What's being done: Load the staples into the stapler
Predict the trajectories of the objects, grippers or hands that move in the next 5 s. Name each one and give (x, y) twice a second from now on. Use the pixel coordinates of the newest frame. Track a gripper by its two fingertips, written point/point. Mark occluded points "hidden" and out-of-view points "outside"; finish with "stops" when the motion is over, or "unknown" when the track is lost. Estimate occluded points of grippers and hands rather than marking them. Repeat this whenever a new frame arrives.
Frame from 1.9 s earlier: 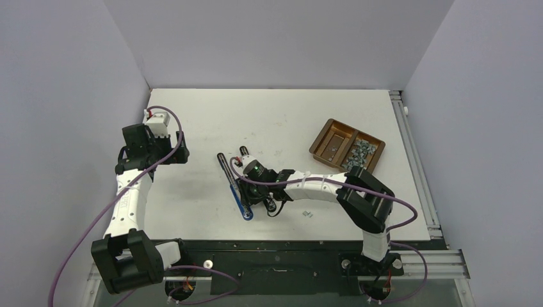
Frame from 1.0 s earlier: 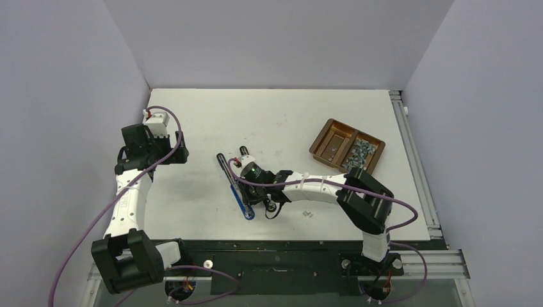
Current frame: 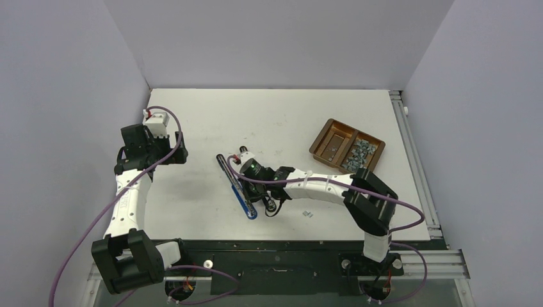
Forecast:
robot's right gripper: (247, 197)/(249, 195) (258, 193)/(261, 192) (285, 204)/(287, 203) (285, 205)/(288, 204) (283, 207)/(289, 204) (278, 206)/(287, 201) (280, 204)/(290, 200) (280, 206)/(288, 202) stops

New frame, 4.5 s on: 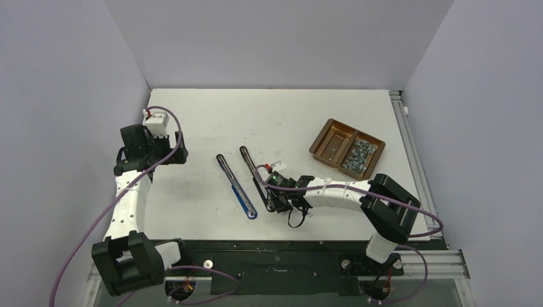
robot's right gripper: (280, 206)/(287, 203) (282, 207)/(288, 204) (283, 206)/(288, 204) (284, 205)/(287, 204) (275, 190)/(277, 189) (255, 183)/(258, 182) (249, 183)/(252, 181) (246, 186)/(249, 185) (242, 191)/(245, 189) stops

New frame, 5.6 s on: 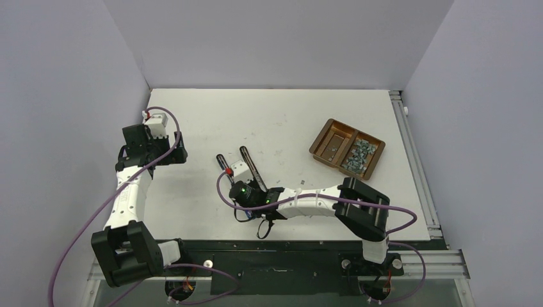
robot's left gripper: (162, 155)/(187, 153) (162, 155)/(187, 153) (162, 154)/(186, 153) (161, 154)/(186, 153) (161, 154)/(186, 153) (161, 154)/(186, 153) (161, 154)/(186, 153) (161, 154)/(186, 153) (165, 151)/(189, 152) (179, 157)/(199, 164) (190, 161)/(205, 174)
robot's right gripper: (242, 195)/(245, 194) (242, 195)/(245, 194) (241, 198)/(244, 196) (242, 196)/(245, 194) (243, 196)/(245, 194) (243, 196)/(245, 195) (244, 197)/(246, 196) (241, 200)/(250, 195) (237, 200)/(249, 191) (244, 210)/(252, 203) (247, 209)/(251, 206)

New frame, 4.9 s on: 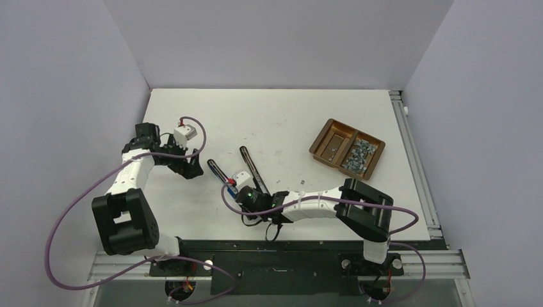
blue stapler: (232, 189) (233, 190) (233, 192) (232, 192) (232, 193) (235, 194) (239, 195) (242, 198) (241, 197) (238, 193) (238, 193)
robot's left gripper: (188, 161)/(204, 172) (202, 161)/(209, 181) (208, 163)/(210, 183) (210, 164)/(209, 183) (214, 168)/(211, 177) (211, 165)/(209, 170) (221, 155)/(219, 161) (240, 169)/(238, 175) (239, 173)/(238, 175) (225, 171)/(225, 173) (225, 167)/(225, 170)
robot's right gripper: (246, 208)/(250, 205) (252, 213)/(256, 210) (253, 214)/(256, 210) (252, 214)/(256, 210) (252, 213)/(256, 210) (252, 212)/(256, 208) (248, 206)/(252, 203) (242, 199)/(246, 196) (240, 198)/(245, 196) (240, 202)/(248, 196) (238, 195)/(252, 185)

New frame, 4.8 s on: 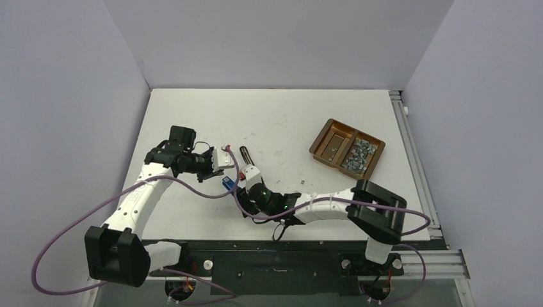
black stapler: (258, 179) (258, 179) (258, 179) (257, 180) (261, 184) (263, 185) (265, 186) (268, 190) stops
robot's left gripper: (224, 170)/(224, 173) (237, 171)/(238, 174) (235, 138)/(237, 159) (239, 140)/(236, 162) (245, 147)/(240, 164) (249, 156)/(245, 167) (246, 158)/(243, 163) (257, 150)/(254, 156) (271, 167)/(269, 172) (271, 170)/(267, 180) (272, 160)/(271, 172)
robot's right gripper: (239, 203)/(251, 195) (261, 195)/(276, 187) (266, 201)/(280, 194) (266, 198)/(270, 196) (271, 203)/(275, 200) (274, 205)/(278, 203) (277, 204)/(281, 202) (272, 200)/(276, 198) (265, 195)/(270, 193) stops

